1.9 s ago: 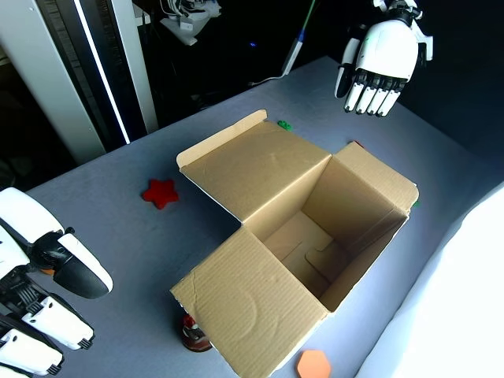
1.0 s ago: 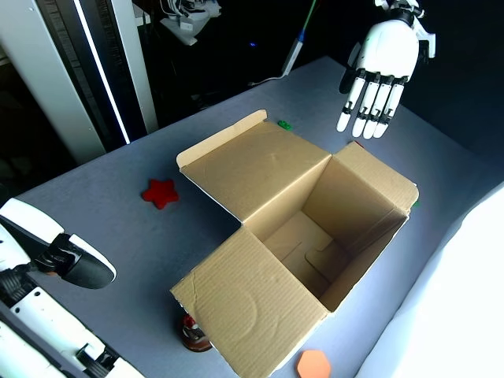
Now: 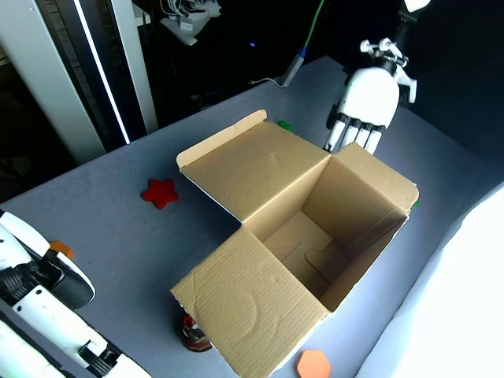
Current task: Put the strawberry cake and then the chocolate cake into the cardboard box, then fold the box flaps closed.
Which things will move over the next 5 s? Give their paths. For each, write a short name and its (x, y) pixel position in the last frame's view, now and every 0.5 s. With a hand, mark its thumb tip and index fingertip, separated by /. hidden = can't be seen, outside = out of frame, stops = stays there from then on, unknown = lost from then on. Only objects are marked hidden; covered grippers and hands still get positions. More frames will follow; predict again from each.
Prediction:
right robot hand: (329, 128)/(319, 164) (333, 148)/(329, 184) (342, 165)/(343, 200) (343, 169)/(345, 198) (345, 172)/(347, 196) (345, 174)/(349, 193) (345, 176)/(349, 191) (344, 176)/(348, 191) (346, 173)/(350, 187) (348, 167)/(354, 181) (354, 151)/(361, 166)

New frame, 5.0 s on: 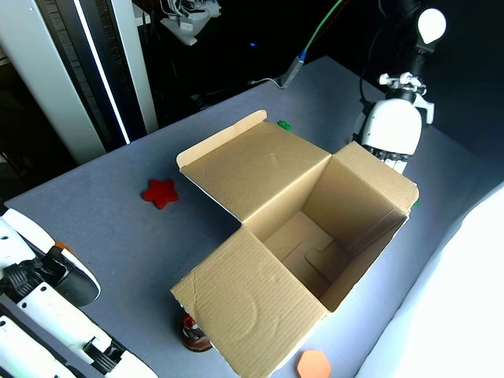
strawberry cake: hidden (387, 146) (413, 134) (420, 129) (398, 131) (373, 154) (359, 182) (354, 197) (335, 222) (312, 250) (298, 250)
left robot hand: (94, 298)/(160, 376) (94, 298)/(161, 376) (96, 297)/(160, 376) (95, 297)/(159, 376) (95, 296)/(159, 376) (96, 295)/(160, 376) (95, 297)/(159, 376) (95, 296)/(159, 376) (96, 296)/(160, 376) (97, 296)/(160, 376) (116, 294)/(182, 376)
right robot hand: (354, 151)/(361, 166) (373, 144)/(383, 160) (396, 133)/(410, 149) (401, 129)/(413, 144) (379, 129)/(375, 148) (353, 149)/(341, 174) (342, 174)/(328, 200) (338, 187)/(322, 213) (330, 182)/(312, 226) (321, 174)/(300, 241) (329, 167)/(329, 244)

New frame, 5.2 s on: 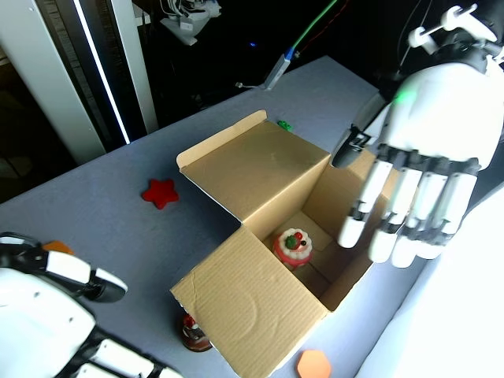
chocolate cake: (198, 332) hidden hidden hidden hidden hidden hidden (165, 317) (182, 304) (263, 259) hidden
left robot hand: (125, 293)/(193, 376) (158, 288)/(213, 367) (190, 283)/(232, 356) (201, 289)/(233, 347) (198, 303)/(222, 340) (183, 307)/(205, 345) (167, 310)/(189, 349) (164, 307)/(189, 348) (182, 291)/(215, 337) (258, 240)/(292, 259) (292, 224)/(322, 233)
right robot hand: (335, 165)/(345, 245) (347, 141)/(365, 209) (358, 118)/(384, 174) (349, 106)/(373, 157) (325, 101)/(342, 153) (321, 102)/(337, 153) (317, 103)/(333, 153) (315, 104)/(330, 154) (316, 105)/(331, 154) (317, 107)/(332, 155) (320, 110)/(337, 154)

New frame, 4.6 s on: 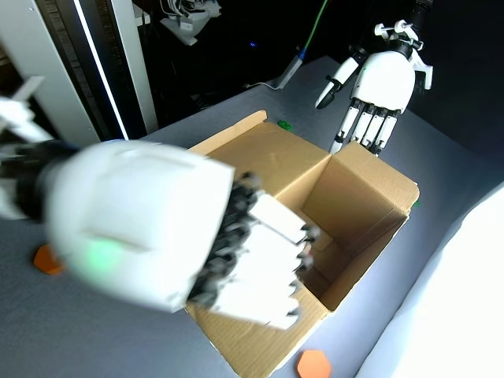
chocolate cake: (282, 248) hidden hidden hidden hidden hidden (303, 276) stops
cardboard box: (301, 236) (301, 236) (301, 236) (301, 236) (301, 235) (302, 235) (302, 234) (299, 236) (298, 237) (299, 233) (301, 226)
left robot hand: (276, 228)/(310, 240) (296, 223)/(325, 232) (317, 218)/(340, 223) (305, 210)/(384, 221) (287, 216)/(380, 247) (259, 234)/(340, 291) (197, 287)/(206, 376) (181, 313)/(185, 376) (172, 301)/(191, 369) (187, 267)/(220, 340) (217, 238)/(257, 304)
right robot hand: (317, 108)/(332, 155) (320, 111)/(339, 154) (323, 113)/(346, 154) (327, 120)/(353, 156) (334, 120)/(365, 154) (342, 117)/(377, 153) (351, 107)/(390, 156) (321, 112)/(343, 168) (310, 129)/(325, 187) (322, 131)/(340, 188) (342, 120)/(366, 175)

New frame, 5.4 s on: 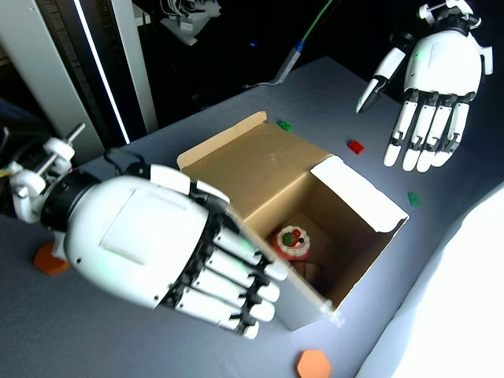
cardboard box: (302, 220) (302, 219) (306, 225) (302, 219) (302, 219) (302, 219) (307, 216) (318, 220) (324, 233) (323, 239) (321, 240)
left robot hand: (240, 214)/(286, 275) (254, 198)/(303, 249) (246, 206)/(298, 246) (241, 206)/(291, 271) (194, 225)/(244, 344) (198, 220)/(251, 331) (198, 223)/(250, 343) (198, 225)/(249, 352) (200, 227)/(250, 362) stops
right robot hand: (358, 112)/(387, 165) (342, 104)/(362, 154) (309, 96)/(318, 145) (289, 96)/(293, 140) (269, 100)/(271, 134) (256, 102)/(262, 132) (261, 93)/(271, 122) (281, 83)/(295, 121) (300, 99)/(316, 157) (301, 132)/(318, 195) (300, 138)/(316, 201)

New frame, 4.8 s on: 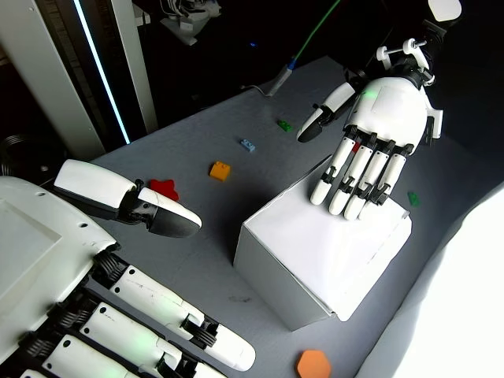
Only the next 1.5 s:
left robot hand: (200, 227)/(254, 361) (200, 225)/(252, 357) (203, 210)/(257, 328) (202, 198)/(256, 301)
right robot hand: (298, 141)/(315, 203) (307, 130)/(324, 192) (325, 100)/(346, 157) (310, 77)/(323, 128)

